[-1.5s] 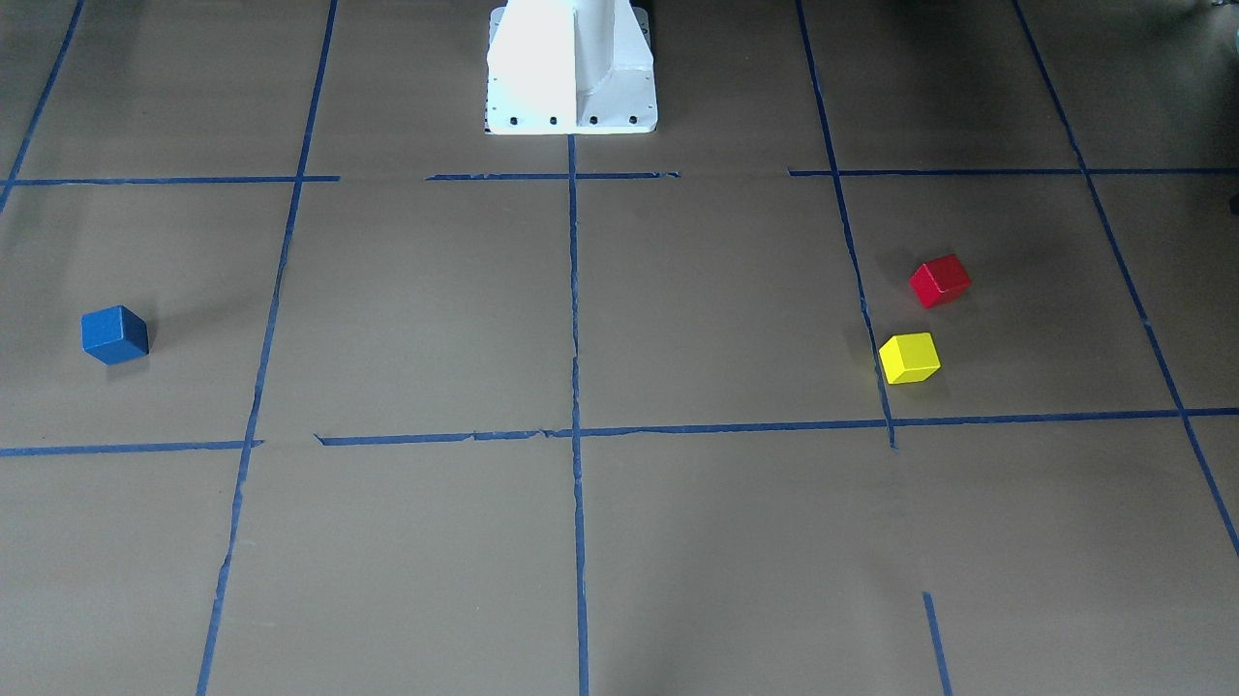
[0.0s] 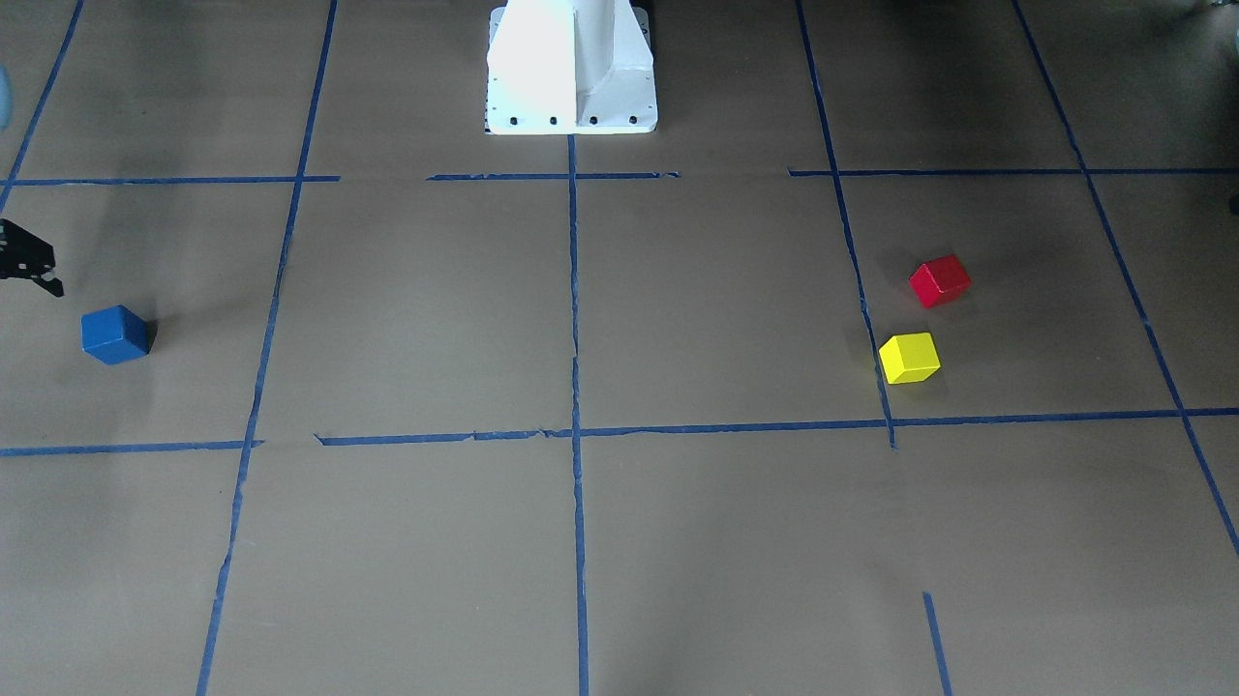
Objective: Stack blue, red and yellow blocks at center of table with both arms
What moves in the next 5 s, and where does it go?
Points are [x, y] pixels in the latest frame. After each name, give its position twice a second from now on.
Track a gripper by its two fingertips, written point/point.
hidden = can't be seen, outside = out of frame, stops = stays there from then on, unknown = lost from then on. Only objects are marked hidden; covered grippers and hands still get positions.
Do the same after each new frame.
blue block: [114, 334] [114, 334] [114, 334] [114, 334] [156, 333] [325, 328] [494, 323] [577, 320] stops
robot's right gripper: [58, 295]/outside [126, 317]/[51, 343] [141, 327]/[69, 350] [137, 334]/[96, 348] [191, 337]/[150, 350] [390, 333]/[349, 341] [554, 320]/[514, 322] [602, 314]/[563, 315] [598, 315]/[559, 316] [608, 312]/[547, 314] [590, 326]/[518, 331]

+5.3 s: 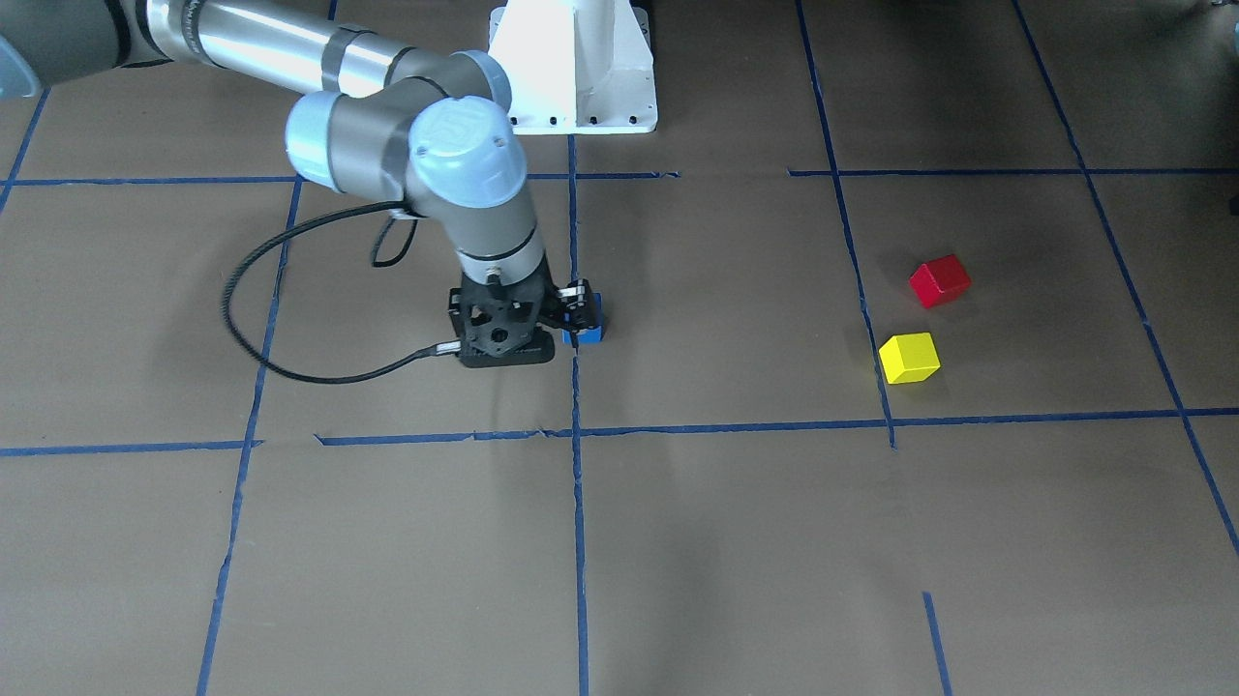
robot's left gripper: outside/[1237, 212] outside [1206, 297]/[1131, 277] [1061, 284]/[995, 280] [973, 259]/[917, 276] [969, 251]/[913, 269] [966, 256]/[910, 272] [970, 261]/[912, 276] [962, 267]/[912, 280] [958, 273]/[909, 285] [950, 277]/[914, 286]
robot's right gripper: [522, 352]/[447, 361] [271, 378]/[186, 402] outside outside outside stops

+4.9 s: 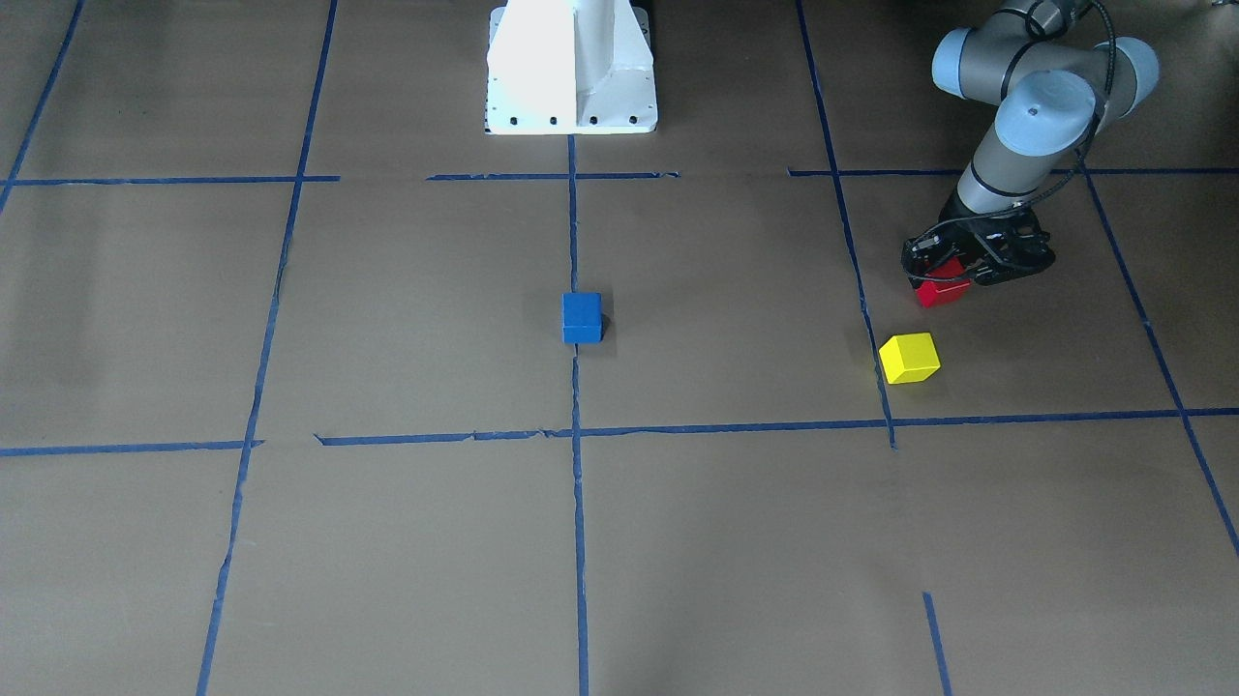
red block: [941, 280] [882, 287] [810, 291] [705, 289] [623, 289] [607, 292] [591, 294] stops
robot's left gripper: [950, 277]/[914, 286] [922, 282]/[887, 288] [810, 283]/[771, 288] [673, 286]/[630, 286] [612, 285]/[571, 284] [599, 291]/[558, 291] [600, 297]/[559, 297] [599, 299]/[559, 298] [604, 298]/[553, 297] [631, 299]/[558, 297] [787, 309]/[713, 305]

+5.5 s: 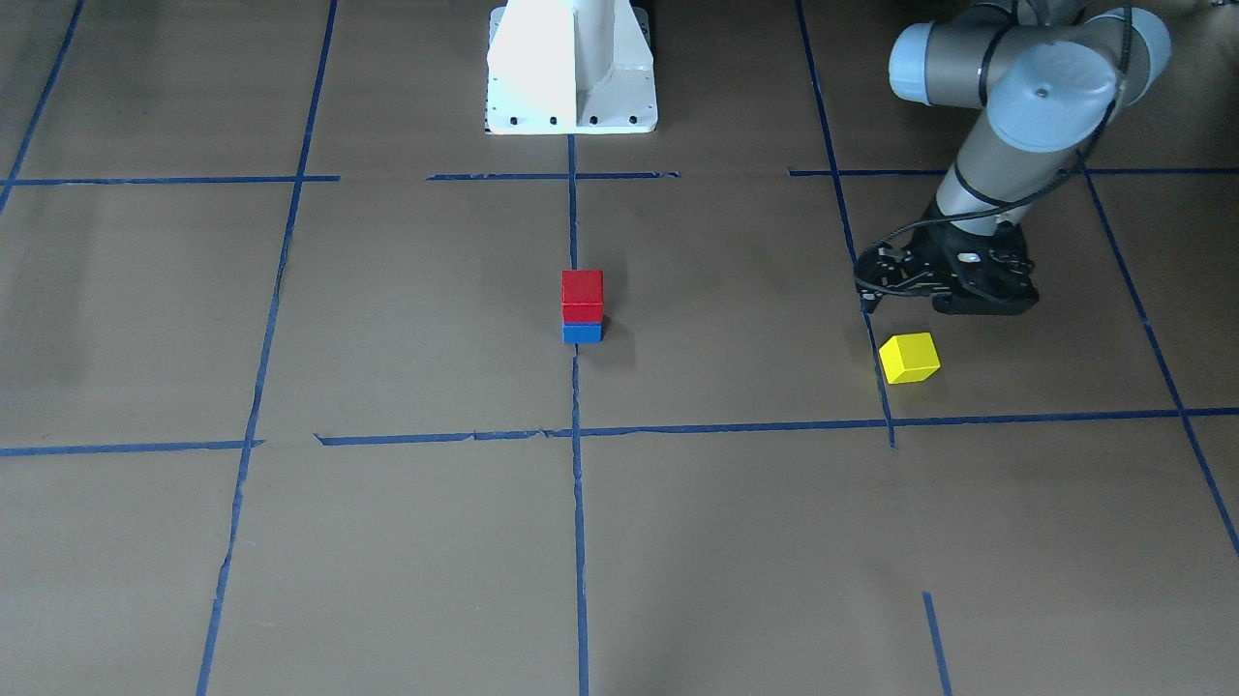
yellow block: [908, 358] [908, 358] [908, 358] [908, 358] [908, 357] [906, 357] [904, 356] [798, 335] [707, 313] [648, 293] [589, 273]
robot's left gripper: [943, 311]/[870, 310] [983, 334]/[913, 335] [978, 350]/[910, 354] [969, 358]/[902, 362] [953, 367]/[888, 370] [930, 364]/[881, 367] [909, 358]/[870, 359] [796, 336]/[753, 338] [630, 285]/[586, 285] [584, 277]/[540, 279] [596, 276]/[554, 280]

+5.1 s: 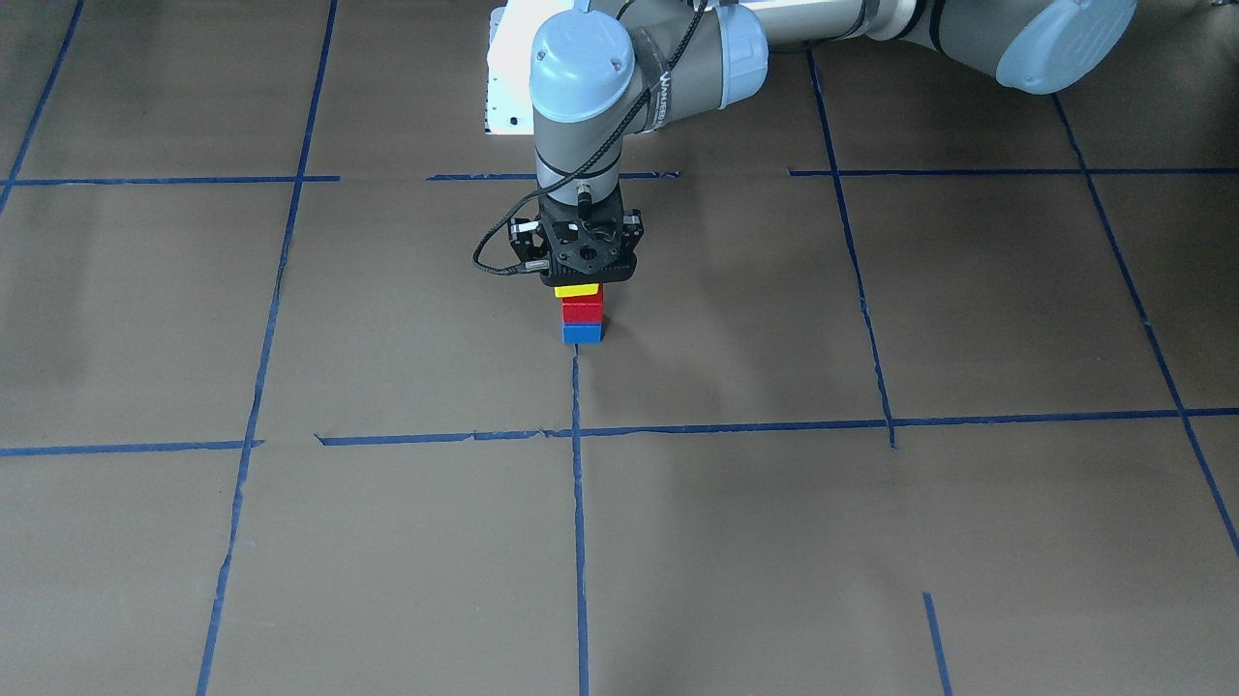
robot's left gripper: [598, 277]/[556, 281] [599, 280]/[556, 284] [602, 282]/[559, 286] [603, 282]/[560, 286] [609, 280]/[546, 284] [622, 277]/[547, 283] [745, 281]/[668, 279] [1002, 310]/[920, 295] outside/[1178, 279] outside outside

